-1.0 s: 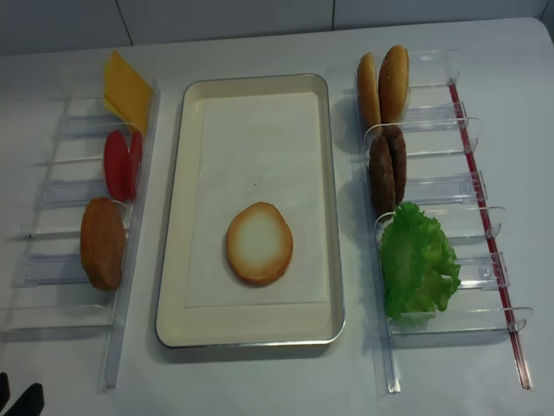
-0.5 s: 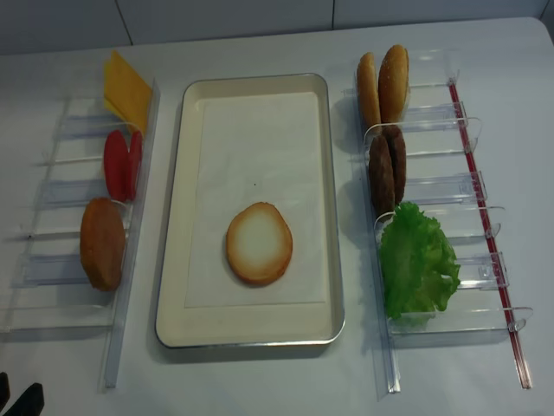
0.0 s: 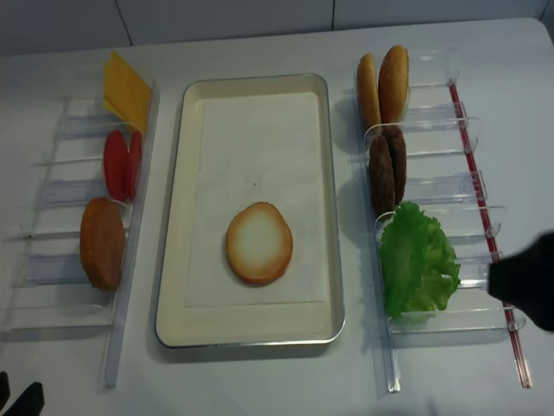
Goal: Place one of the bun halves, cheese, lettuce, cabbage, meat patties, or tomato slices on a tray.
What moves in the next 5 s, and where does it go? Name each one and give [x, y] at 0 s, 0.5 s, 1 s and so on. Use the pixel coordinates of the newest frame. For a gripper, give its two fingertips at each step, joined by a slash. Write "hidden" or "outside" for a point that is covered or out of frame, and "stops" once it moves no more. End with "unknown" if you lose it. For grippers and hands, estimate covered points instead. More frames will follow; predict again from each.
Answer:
round green lettuce leaf: [403, 259] [403, 259] [398, 244] [394, 229] [352, 206] [263, 233] [236, 242] [244, 242] [252, 242] [255, 245] [258, 243]
right gripper: [518, 295]/[551, 303] [432, 257]/[469, 263] [418, 235]/[442, 240] [404, 213]/[416, 216] [355, 195]/[362, 197] [263, 223]/[270, 224] [240, 231]/[246, 231] [255, 227]/[261, 226] [269, 223]/[276, 222] [275, 230]/[281, 229] [272, 224]/[294, 216]

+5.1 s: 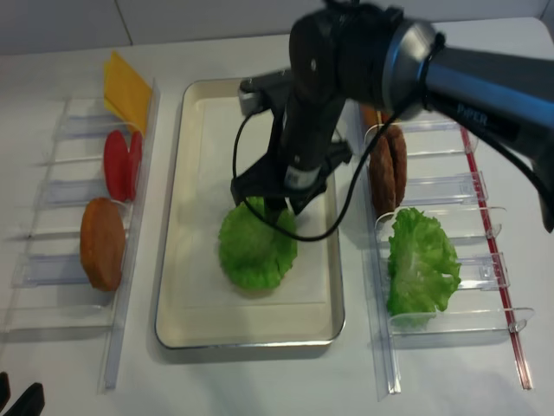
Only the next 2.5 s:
right gripper: [271, 222]/[297, 213] [277, 131]/[321, 107] [340, 41]/[387, 12] outside outside outside

